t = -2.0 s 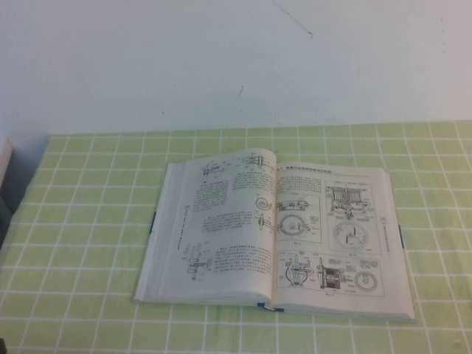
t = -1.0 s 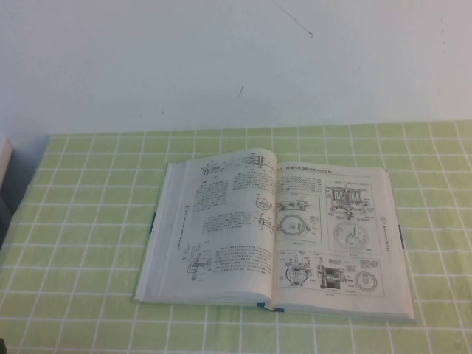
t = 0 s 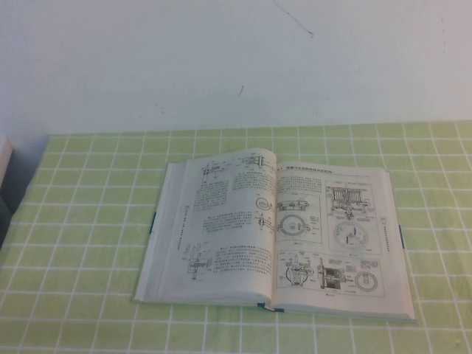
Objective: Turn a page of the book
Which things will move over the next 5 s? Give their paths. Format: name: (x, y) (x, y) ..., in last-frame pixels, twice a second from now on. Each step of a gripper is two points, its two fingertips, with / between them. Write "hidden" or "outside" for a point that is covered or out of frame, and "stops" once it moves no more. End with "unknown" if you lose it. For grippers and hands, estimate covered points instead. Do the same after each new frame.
open hardcover book: (274, 235) (274, 235) (274, 235) (274, 235) (274, 235) (274, 235) (274, 235) (274, 235) (274, 235) (272, 235) (264, 234)
book page: (335, 236) (335, 236) (335, 236) (335, 236) (335, 236) (334, 236) (333, 235) (332, 235) (332, 235) (330, 234) (318, 231)
robot's left gripper: outside outside outside outside (176, 180)/(176, 180) (243, 204)/(243, 204) (237, 221)/(237, 221) (237, 222)/(237, 222) stops
robot's right gripper: outside outside outside outside outside (431, 209)/(432, 209) (377, 238)/(394, 234) (367, 237)/(385, 235) (359, 218)/(376, 218) (372, 244)/(389, 244) (357, 235)/(373, 236)

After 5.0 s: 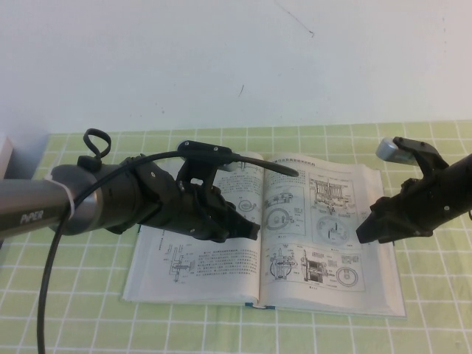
robot's left gripper: (238, 225)/(238, 225) (238, 226)/(238, 226) (239, 228)/(240, 228) (239, 228)/(239, 228) (239, 227)/(239, 227) (239, 227)/(239, 227) (236, 228)/(236, 228) (235, 235)/(236, 235) stops
robot's right gripper: (357, 235)/(373, 236) (350, 220)/(365, 220) (343, 212)/(358, 213) (347, 214)/(362, 214) (364, 227)/(382, 225) (363, 231)/(381, 230) (357, 236)/(374, 235) (357, 234)/(375, 234) (355, 232)/(372, 232) (365, 231)/(383, 229) (357, 236)/(375, 236)

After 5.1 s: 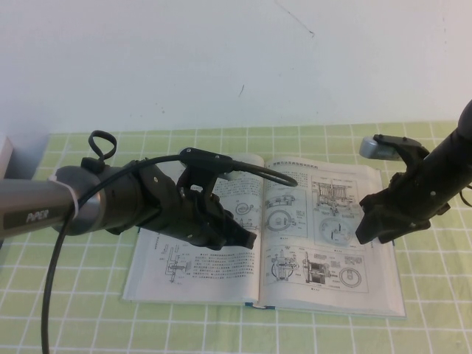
book page: (321, 232) (317, 230) (313, 228) (306, 221) (294, 205) (284, 189) (294, 196) (314, 211) (309, 204) (304, 203) (303, 201)
robot's left gripper: (235, 235)/(235, 235) (236, 235)/(236, 235) (236, 235)/(236, 235) (236, 235)/(236, 235) (236, 237)/(236, 237) (235, 236)/(235, 236) (236, 237)/(236, 237) (238, 237)/(238, 237) (260, 237)/(260, 237) (361, 301)/(361, 301) (351, 296)/(351, 296)
robot's right gripper: (357, 235)/(374, 235) (348, 229)/(365, 229) (361, 242)/(379, 241) (335, 226)/(350, 228) (309, 206)/(320, 211) (293, 184)/(300, 189) (293, 180)/(298, 186) (309, 215)/(319, 219) (299, 194)/(308, 201) (296, 188)/(305, 195) (296, 189)/(304, 196)

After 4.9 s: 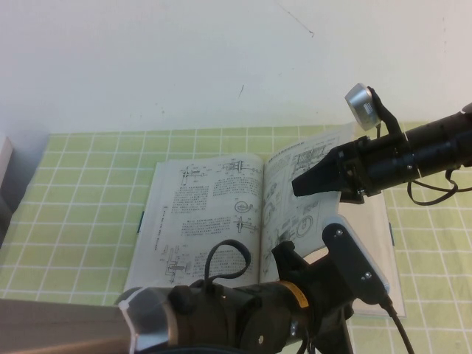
book page: (304, 202) (302, 199) (298, 195) (290, 184) (279, 180) (236, 181) (206, 214) stops
robot's left gripper: (351, 297)/(351, 297) (336, 279)/(336, 279) (304, 261)/(304, 261) (293, 255)/(293, 255) (280, 247)/(280, 247) (272, 250)/(272, 250) (244, 254)/(244, 254) (244, 255)/(244, 255) (245, 162)/(245, 162) (167, 88)/(168, 88) (52, 176)/(52, 176)
robot's right gripper: (296, 188)/(304, 196) (296, 189)/(304, 197) (298, 195)/(306, 202) (344, 152)/(352, 156) (334, 231)/(335, 231) (332, 265)/(332, 265) (337, 267)/(337, 267) (352, 257)/(352, 257) outside outside outside

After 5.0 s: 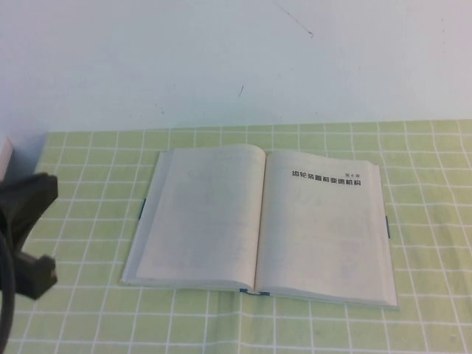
robot's left gripper: (52, 176)/(52, 176) (48, 246)/(48, 246) (49, 241)/(50, 241) outside outside outside outside stops

